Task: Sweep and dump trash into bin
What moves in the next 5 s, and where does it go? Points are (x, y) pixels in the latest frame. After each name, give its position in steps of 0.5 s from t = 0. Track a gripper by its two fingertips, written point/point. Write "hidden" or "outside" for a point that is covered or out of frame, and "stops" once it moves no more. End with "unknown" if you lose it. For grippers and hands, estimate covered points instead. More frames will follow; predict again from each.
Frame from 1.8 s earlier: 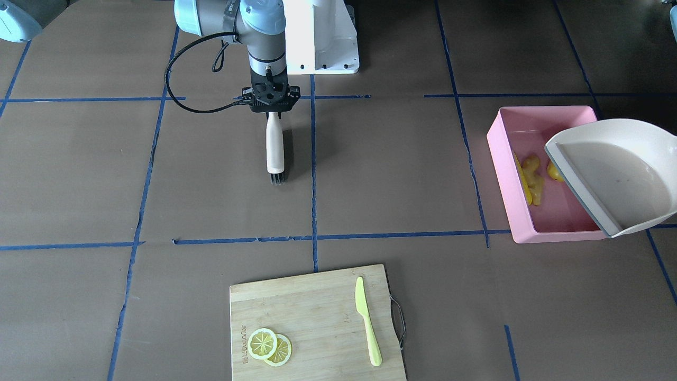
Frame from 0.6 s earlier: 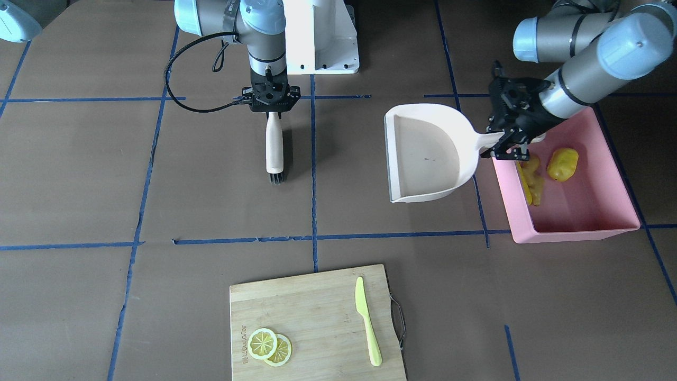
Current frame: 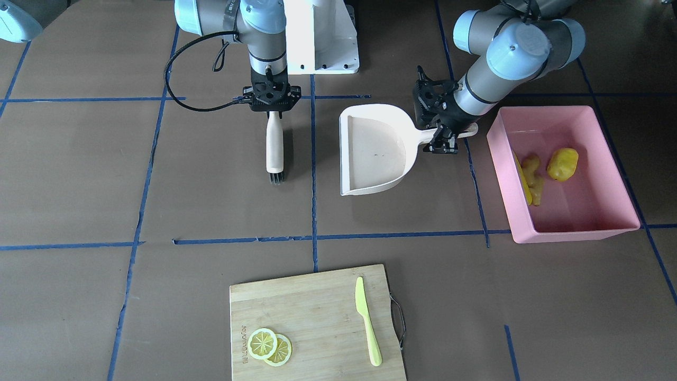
white dustpan: (388, 147) (367, 146) (363, 150) stops
robot's left gripper: (429, 148)/(427, 137) (406, 150)/(404, 139) (402, 156)/(400, 145) (400, 159)/(396, 142) (399, 158)/(392, 127) (411, 155)/(399, 123) (458, 172)/(437, 141) (536, 192)/(502, 164) (654, 171)/(608, 158) outside/(668, 131) outside

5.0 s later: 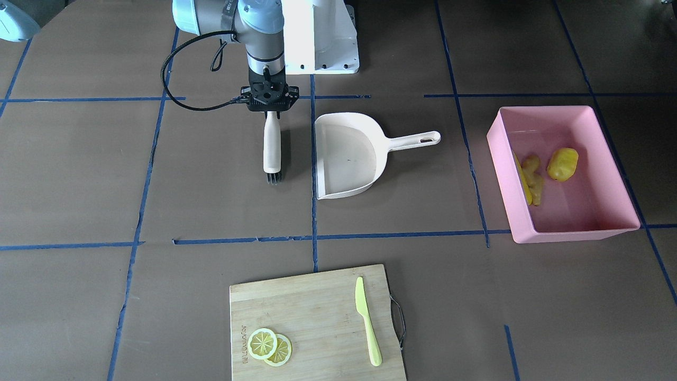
white brush with black bristles: (272, 139) (269, 139) (242, 137) (173, 137) (88, 145) (48, 149) (18, 153) (11, 153) (21, 151) stops
robot's right gripper: (283, 124)/(274, 124) (283, 125)/(274, 126) (258, 123)/(248, 123) (193, 125)/(182, 125) (113, 134)/(101, 135) (51, 148)/(39, 149) (31, 151)/(20, 151) (35, 151)/(23, 151) (44, 149)/(18, 150) (54, 142)/(14, 145) (11, 138)/outside

